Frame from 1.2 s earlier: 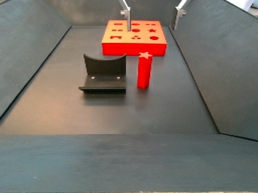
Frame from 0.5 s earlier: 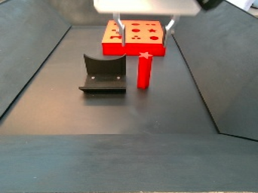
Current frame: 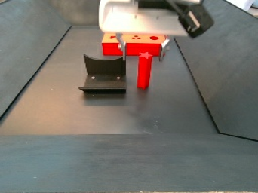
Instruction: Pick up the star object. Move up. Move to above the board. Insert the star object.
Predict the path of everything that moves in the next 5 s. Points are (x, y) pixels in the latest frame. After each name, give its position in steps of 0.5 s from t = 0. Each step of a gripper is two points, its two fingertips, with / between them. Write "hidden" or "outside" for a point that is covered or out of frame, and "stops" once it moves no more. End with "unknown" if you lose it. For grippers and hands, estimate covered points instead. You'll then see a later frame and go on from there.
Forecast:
red star peg: (144, 71) (142, 70) (144, 68) (143, 60) (146, 40) hidden hidden hidden hidden hidden hidden
gripper: (127, 59)/(158, 61) (136, 59)/(150, 59) (137, 56)/(151, 57) (136, 49)/(151, 50) (139, 27)/(154, 28) outside outside outside outside outside outside

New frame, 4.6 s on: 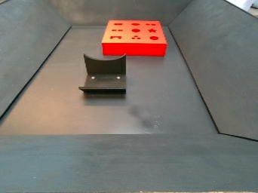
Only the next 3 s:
red star peg: hidden hidden (152, 3) (151, 10) (151, 16) (153, 17) (154, 17)
gripper: outside outside outside outside (147, 6)/(156, 4) (147, 7)/(155, 6) (150, 7)/(159, 6)

